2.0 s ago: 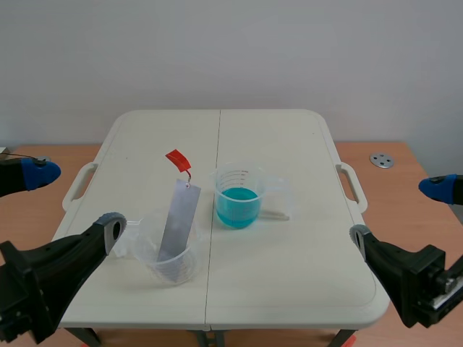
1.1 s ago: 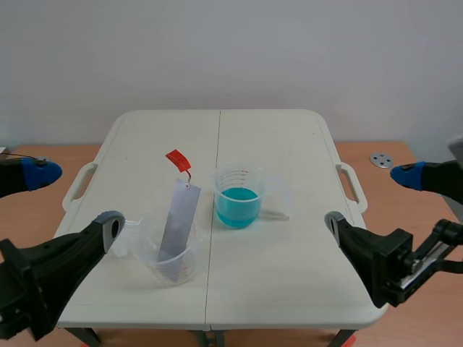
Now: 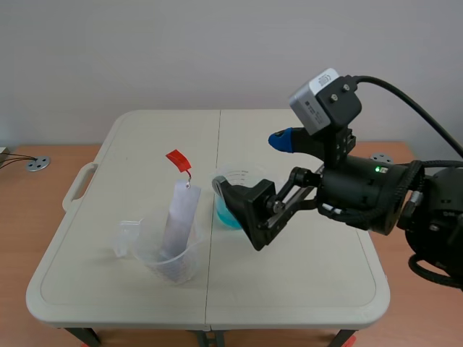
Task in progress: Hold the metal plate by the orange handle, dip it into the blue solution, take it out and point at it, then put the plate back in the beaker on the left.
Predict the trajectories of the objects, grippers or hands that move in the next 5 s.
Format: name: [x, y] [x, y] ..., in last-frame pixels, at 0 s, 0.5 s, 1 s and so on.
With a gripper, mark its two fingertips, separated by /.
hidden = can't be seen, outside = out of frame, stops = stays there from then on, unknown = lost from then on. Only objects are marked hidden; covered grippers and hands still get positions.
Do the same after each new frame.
metal plate with orange handle: [178, 223] [178, 223] [178, 223] [178, 223] [177, 224] [173, 222] [169, 221] [161, 210] [158, 182] [156, 163] [210, 130]
robot's right gripper: [224, 180]/[276, 143] [185, 167]/[234, 135] [150, 180]/[199, 151] [144, 185]/[185, 161] [154, 179]/[181, 163] [163, 171]/[170, 167] [159, 173]/[160, 173] [142, 172]/[142, 172] [134, 135]/[135, 135] [128, 102]/[129, 102] [219, 39]/[219, 39]

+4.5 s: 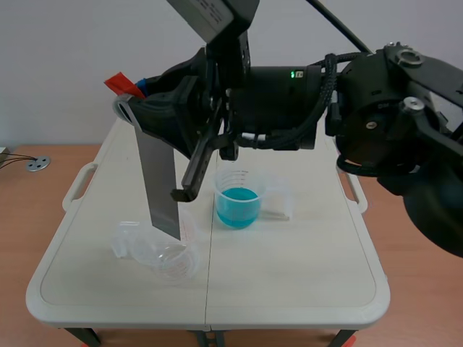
metal plate with orange handle: [156, 163] [210, 130] [263, 97] [265, 94] [260, 91] [247, 90] [245, 92] [246, 94] [247, 104] [245, 122] [238, 140]
robot's left gripper: outside outside outside [69, 191]/[71, 192] [167, 168]/[169, 169] [199, 151]/[201, 153] [199, 150]/[200, 151] [107, 142]/[108, 143] outside outside outside
robot's right gripper: [128, 102]/[129, 102] [219, 39]/[219, 39] [254, 29]/[254, 28] [269, 18]/[270, 18] [256, 19]/[256, 19] [242, 22]/[243, 22] [239, 24]/[239, 23] [238, 24]/[239, 23] [245, 45]/[245, 45] [236, 70]/[237, 69] [230, 91]/[230, 90]

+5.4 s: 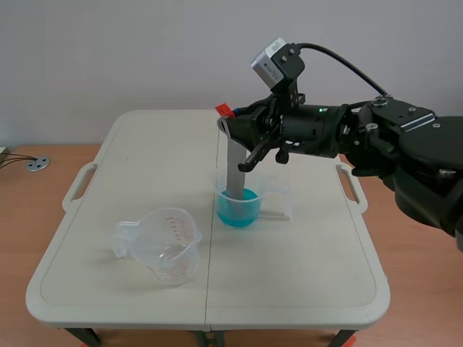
metal plate with orange handle: [236, 166] [236, 172] [236, 173] [236, 173] [236, 173] [236, 173] [242, 171] [245, 156] [245, 134] [246, 117] [250, 102]
robot's left gripper: outside outside outside outside outside outside outside outside outside outside [47, 228]/[49, 229]
robot's right gripper: [226, 120]/[226, 120] [227, 137]/[227, 136] [227, 136]/[227, 136] [227, 136]/[227, 136] [227, 136]/[227, 136] [227, 136]/[227, 136] [233, 133]/[234, 133] [236, 112]/[237, 111] [242, 82]/[242, 82] [243, 42]/[244, 42] [244, 34]/[244, 33]

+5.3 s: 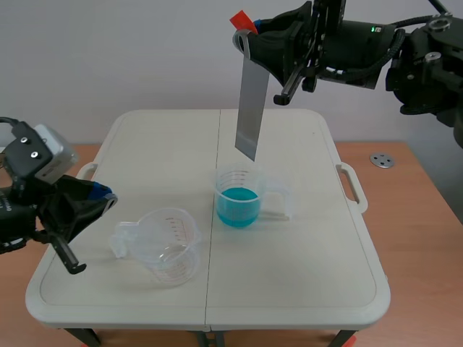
metal plate with orange handle: [252, 94] [252, 96] [252, 98] [253, 98] [254, 98] [252, 93] [227, 92] [196, 93] [165, 100] [136, 112] [129, 132]
robot's left gripper: [110, 196]/[112, 198] [191, 176]/[192, 178] [205, 160]/[206, 162] [205, 160]/[206, 162] [124, 156]/[125, 157] outside outside outside outside stops
robot's right gripper: [244, 35]/[244, 34] [246, 38]/[246, 37] [246, 38]/[246, 37] [246, 38]/[246, 37] [246, 38]/[246, 37] [244, 36]/[244, 35] [219, 3]/[220, 3] [188, 7]/[188, 6] [112, 27]/[113, 26] [82, 44]/[83, 43] [88, 65]/[89, 64]

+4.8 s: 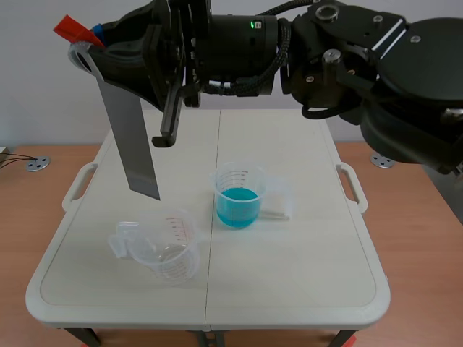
metal plate with orange handle: [124, 117] [136, 155] [151, 173] [148, 213] [149, 228] [152, 234] [152, 234] [154, 236] [179, 223] [176, 221] [174, 220]
robot's left gripper: outside outside outside outside outside outside outside outside outside outside outside/[23, 344]
robot's right gripper: [84, 47]/[84, 47] [101, 93]/[101, 93] [124, 119]/[125, 119] [119, 164]/[120, 163] [119, 186]/[119, 185] [122, 199]/[122, 199] [122, 200]/[123, 198] [104, 202]/[138, 148] [115, 189]/[150, 138] [136, 143]/[173, 97] [219, 149]/[259, 106]

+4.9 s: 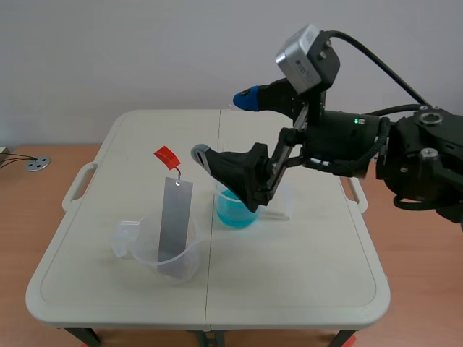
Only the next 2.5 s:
robot's left gripper: outside outside/[55, 239] [18, 181]/[90, 212] [22, 185]/[93, 217] stops
robot's right gripper: [203, 145]/[242, 101] [267, 169]/[310, 130] [291, 210]/[337, 168] [292, 220]/[340, 178] stops

